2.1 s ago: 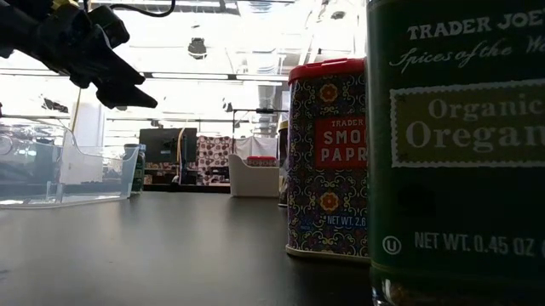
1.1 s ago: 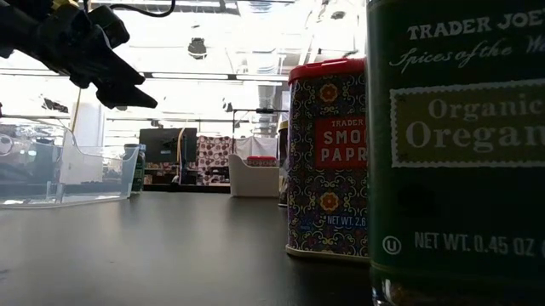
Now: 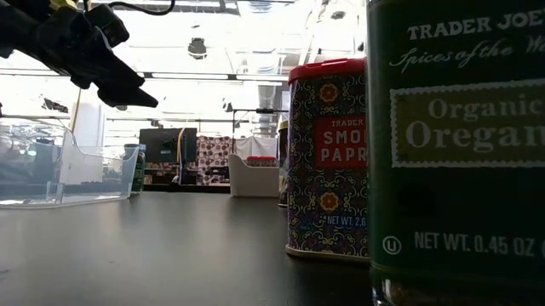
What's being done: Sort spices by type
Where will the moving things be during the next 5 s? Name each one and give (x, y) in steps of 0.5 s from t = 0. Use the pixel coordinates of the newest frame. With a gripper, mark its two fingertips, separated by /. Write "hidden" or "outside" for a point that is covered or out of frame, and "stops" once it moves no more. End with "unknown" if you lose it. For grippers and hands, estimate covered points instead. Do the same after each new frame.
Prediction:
robot's right gripper: (355, 60)/(361, 82) (304, 29)/(313, 52) (354, 60)/(375, 79) (432, 75)/(463, 84) (477, 63)/(511, 71) outside outside (542, 179)/outside (540, 187)/outside outside (518, 56)/(543, 69)

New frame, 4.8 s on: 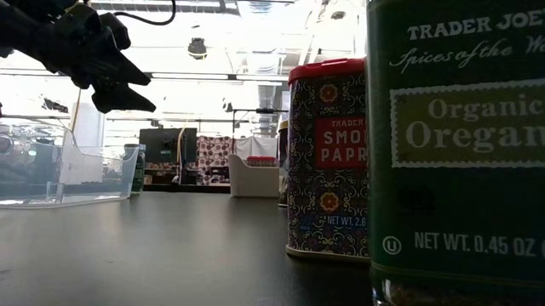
green organic oregano jar: (464, 151) (464, 151) (464, 151) (464, 151) (464, 151) (460, 152) (456, 153) stops
robot's left gripper: (154, 105)/(148, 82) (159, 99)/(155, 77) (162, 95)/(161, 73) stops
robot's right gripper: outside (423, 52)/(440, 64) (332, 70)/(337, 81) (302, 114)/(303, 118) (299, 155)/(298, 157) (297, 176)/(297, 174) (295, 176)/(295, 174) (292, 175)/(292, 172) (294, 176)/(293, 173) (293, 168)/(292, 164) (299, 104)/(309, 110)

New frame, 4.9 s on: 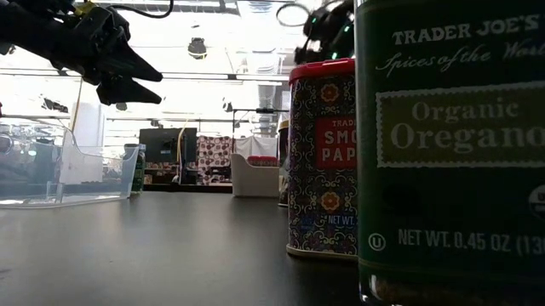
robot's left gripper: (161, 96)/(161, 78) (161, 95)/(162, 74) (151, 97)/(147, 73) (143, 79)/(151, 52) (104, 26)/outside outside outside outside outside outside outside
robot's right gripper: (295, 116)/(301, 119) (314, 92)/(334, 107) (358, 56)/(391, 87) (455, 63)/(484, 87) (543, 58)/outside (536, 53)/outside (503, 48)/(534, 75) (495, 50)/(529, 77) (494, 50)/(529, 77) (489, 46)/(524, 75) (486, 45)/(522, 75)

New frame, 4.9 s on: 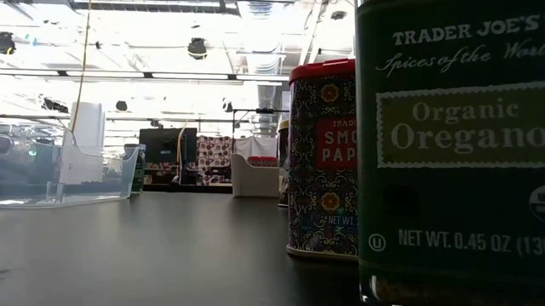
green-label spice jar with dark cap: hidden hidden hidden (23, 41) (44, 85) (65, 128) (71, 156) (67, 161) stops
robot's left gripper: outside outside outside (61, 51)/(35, 33) (74, 114)/(52, 107) (82, 144)/(62, 138) (79, 157)/(61, 151) (80, 160)/(60, 153) stops
robot's right gripper: (486, 45)/(522, 75) (487, 45)/(521, 75) (493, 41)/(513, 72) (490, 36)/(510, 70) (440, 46)/(475, 77) (409, 55)/(448, 84) (405, 52)/(445, 82) stops

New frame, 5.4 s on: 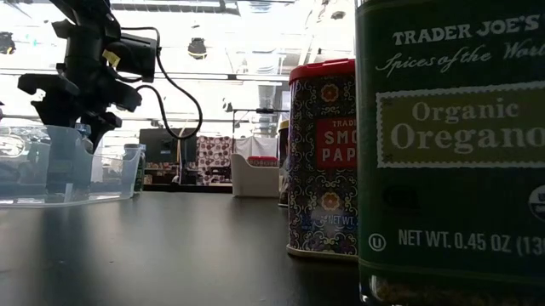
robot's left gripper: (84, 161)/(61, 154) (79, 161)/(51, 153) (95, 148)/(71, 142) (103, 124)/(81, 115) (131, 111)/(123, 102) (162, 105)/(169, 98) (156, 127)/(165, 128) (159, 139)/(156, 139) (153, 142)/(149, 138) (144, 148)/(138, 145) (138, 163)/(133, 162)
robot's right gripper: (406, 52)/(443, 82) (406, 52)/(443, 82) (406, 52)/(443, 82) (406, 52)/(443, 82) (406, 52)/(443, 82) (408, 57)/(432, 82) (398, 66)/(425, 88) (378, 70)/(409, 92) stops

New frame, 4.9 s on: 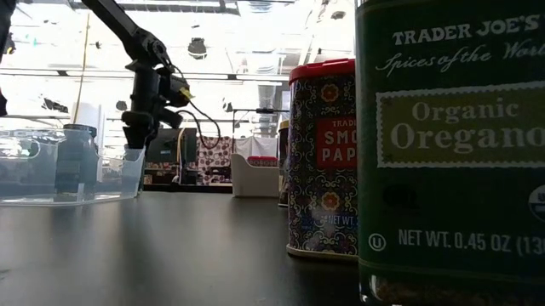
green-label spice jar with dark cap: (134, 169) (134, 169) (139, 163) (162, 116) (145, 79) (119, 94) (114, 129) (114, 147) (112, 160) stops
robot's left gripper: (140, 160)/(135, 159) (137, 163)/(133, 163) (143, 155)/(141, 156) (168, 103)/(167, 101) (151, 70)/(144, 63) (122, 95)/(109, 91) (117, 134)/(103, 131) (123, 143)/(109, 139) (118, 157)/(104, 153) (119, 159)/(101, 153) (119, 159)/(99, 153)
robot's right gripper: (376, 72)/(408, 93) (376, 72)/(408, 93) (377, 73)/(409, 93) (382, 80)/(414, 97) (391, 78)/(419, 95) (395, 76)/(421, 94) (393, 76)/(420, 94) (391, 74)/(418, 93) stops

